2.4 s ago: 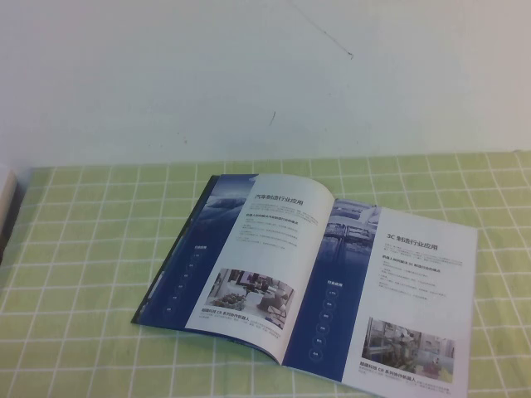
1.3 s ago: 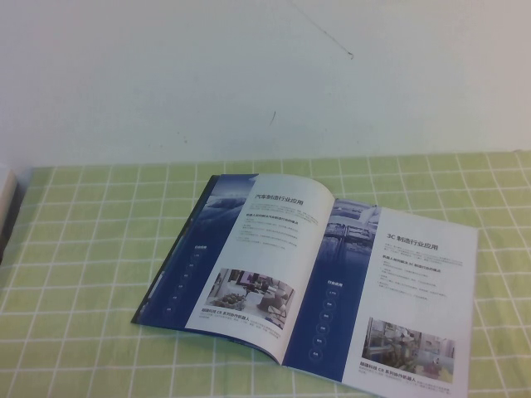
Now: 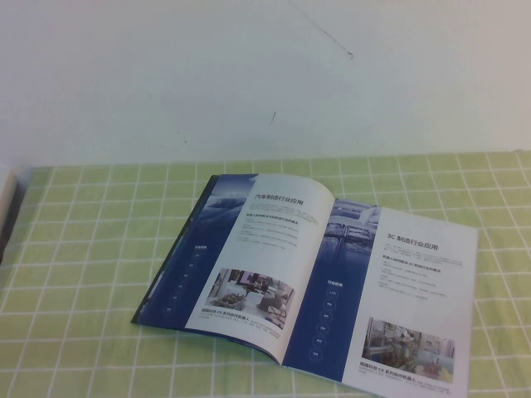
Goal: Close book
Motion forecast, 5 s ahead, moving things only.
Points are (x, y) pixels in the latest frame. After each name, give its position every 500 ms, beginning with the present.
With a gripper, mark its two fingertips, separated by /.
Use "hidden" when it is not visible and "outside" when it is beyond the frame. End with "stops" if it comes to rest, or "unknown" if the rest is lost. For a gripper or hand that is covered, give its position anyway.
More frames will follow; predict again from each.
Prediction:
dark blue robot brochure: (311, 279) (311, 279) (311, 279) (311, 279) (311, 279) (311, 279) (316, 278) (322, 276) (327, 275) (351, 281) (378, 289)
left gripper: outside outside outside outside outside (117, 225)/(114, 240) (150, 234)/(147, 248) (191, 247)/(187, 258) (232, 259)/(227, 268) (228, 241)/(220, 252) (211, 216)/(202, 230)

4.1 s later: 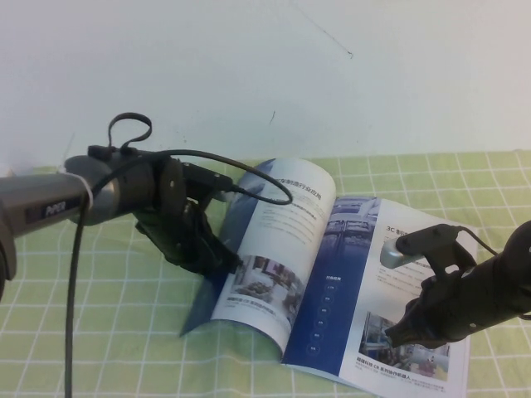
dark blue robot brochure: (329, 274) (356, 282) (384, 290) (395, 294) stops
left gripper: (241, 261)/(235, 270) (224, 236)/(217, 248) (208, 211)/(199, 225) (122, 198)/(114, 216) (59, 281)/(56, 302) (54, 341)/(52, 361) (55, 342)/(53, 362) outside outside outside outside

